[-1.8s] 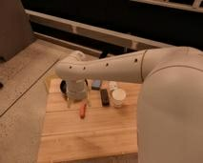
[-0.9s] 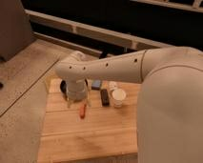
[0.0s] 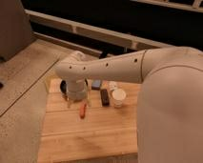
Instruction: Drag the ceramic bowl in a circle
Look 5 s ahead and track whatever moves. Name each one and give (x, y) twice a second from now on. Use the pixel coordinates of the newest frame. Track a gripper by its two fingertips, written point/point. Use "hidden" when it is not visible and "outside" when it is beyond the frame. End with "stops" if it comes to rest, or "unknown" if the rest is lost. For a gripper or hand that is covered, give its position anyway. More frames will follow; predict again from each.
robot's right gripper: (71, 108)/(91, 106) (71, 108)/(91, 106) (74, 94)/(93, 92) (80, 78)/(97, 75) (80, 79)/(95, 76) (81, 81)/(96, 80) (80, 81)/(95, 78) (78, 82)/(92, 79) (79, 85)/(94, 81) (78, 88)/(93, 85) (77, 90)/(91, 88)

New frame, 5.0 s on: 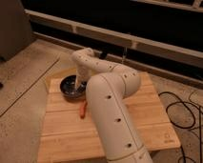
black ceramic bowl: (74, 87) (72, 89) (72, 92) (76, 91) (80, 91) (82, 86) (75, 84) (68, 85) (66, 88) (72, 93) (79, 92)
robot's right gripper: (77, 90)/(91, 88) (83, 90)/(87, 90) (84, 88)/(85, 88) (84, 85)/(85, 85) (94, 87)/(95, 86) (94, 81)/(95, 81) (86, 79)/(87, 79) (78, 78)/(79, 78) (78, 82)/(79, 82) (84, 89)/(85, 88) (92, 87)/(94, 86)

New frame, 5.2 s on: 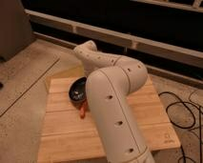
black ceramic bowl: (82, 90) (85, 86) (75, 83) (69, 86) (74, 92) (81, 91) (86, 89) (85, 87) (82, 83) hidden (74, 92)
robot's right gripper: (94, 85)/(95, 85) (96, 79)/(97, 79) (84, 75)/(85, 75) (76, 77)/(77, 77) (84, 85)/(86, 84) (94, 85)/(95, 84) (97, 81)/(98, 80) (97, 78)/(98, 78) (89, 72)/(90, 71) (82, 78)/(83, 77) (81, 85)/(82, 84)

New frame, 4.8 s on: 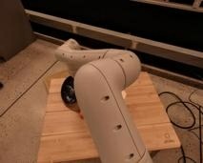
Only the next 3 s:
black ceramic bowl: (73, 91) (75, 94) (79, 94) (82, 91) (76, 87) (74, 89) (74, 94)
robot's right gripper: (81, 83)/(82, 82) (85, 87)/(86, 86) (93, 84)/(94, 83) (93, 80)/(94, 79) (86, 77)/(87, 76) (79, 82)/(80, 81) (89, 88)/(90, 88)

